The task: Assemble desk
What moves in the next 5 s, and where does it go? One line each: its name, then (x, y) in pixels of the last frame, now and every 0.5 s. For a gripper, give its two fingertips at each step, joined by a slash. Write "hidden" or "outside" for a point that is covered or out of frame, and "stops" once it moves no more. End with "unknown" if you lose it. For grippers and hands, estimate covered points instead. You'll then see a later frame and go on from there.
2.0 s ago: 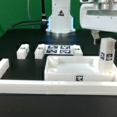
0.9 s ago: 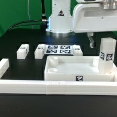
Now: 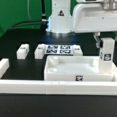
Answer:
white square tabletop: (80, 69) (75, 66) (74, 66) stops
white desk leg: (107, 56) (102, 55) (100, 54) stops
gripper: (103, 47)/(113, 47) (99, 46)/(109, 47) (93, 45)/(104, 48) (89, 36)/(110, 39) (86, 34)/(107, 34) (86, 34)/(107, 34) (74, 39)/(93, 39) (68, 42)/(87, 42) (65, 48)/(83, 49) (66, 48)/(83, 49) (67, 47)/(84, 47)

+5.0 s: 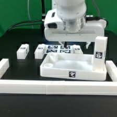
white desk leg: (78, 51) (78, 51) (78, 51) (78, 51) hidden hidden hidden (74, 37) (73, 35) (72, 36) (70, 32)
gripper: (67, 47)/(84, 47) (66, 47)/(82, 48) (67, 47)/(83, 48) (69, 48)/(85, 48) (70, 51)/(86, 50) (73, 51)/(82, 52) (74, 50)/(80, 50) (72, 34)/(79, 34) (70, 39)/(78, 38) (69, 36)/(77, 35) (66, 32)/(75, 31)

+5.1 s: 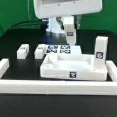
white desk leg: (70, 31) (65, 34) (50, 37) (39, 43) (41, 45) (50, 48) (49, 50) stops
gripper: (66, 29)/(75, 29) (61, 31)/(70, 30) (46, 33)/(55, 33) (35, 39)/(44, 39) (39, 41)/(48, 41) (46, 44)/(55, 45) (46, 46)/(55, 47) (45, 47)/(55, 48) (39, 36)/(60, 37) (39, 34)/(60, 34) (38, 37)/(59, 37)

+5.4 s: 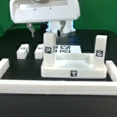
white square tabletop: (74, 66) (74, 66) (74, 66) (74, 66) (76, 66) (77, 65) stops
white desk leg: (100, 52) (100, 52) (100, 52) (100, 52) (102, 52) (104, 52) stops
white desk leg: (50, 50) (50, 50) (49, 50) (49, 51) (51, 51) (53, 51) (54, 51) stops
gripper: (39, 37)/(59, 36) (39, 36)/(60, 37) (40, 39)/(57, 40) (44, 40)/(53, 40) (47, 39)/(54, 41) (53, 39)/(54, 41) (52, 38)/(57, 43) (48, 39)/(62, 42) (46, 41)/(66, 41) (43, 43)/(63, 41) (49, 42)/(58, 42)

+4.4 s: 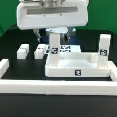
gripper: (43, 42)/(64, 41) (49, 42)/(58, 42) (49, 42)/(57, 43) (50, 42)/(55, 44) (50, 41)/(58, 45) (47, 41)/(62, 44) (42, 42)/(63, 43) (42, 44)/(62, 42) (48, 43)/(57, 43) (48, 43)/(58, 43) (48, 43)/(55, 44)

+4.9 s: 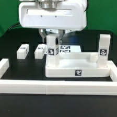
gripper: (48, 43)/(56, 44) (49, 43)/(53, 45) (47, 43)/(54, 45) (45, 43)/(62, 45) (42, 44)/(63, 44) (44, 44)/(65, 43) (48, 44)/(59, 43) (49, 44)/(58, 44) (48, 44)/(56, 45) (50, 43)/(55, 45) (48, 43)/(61, 46)

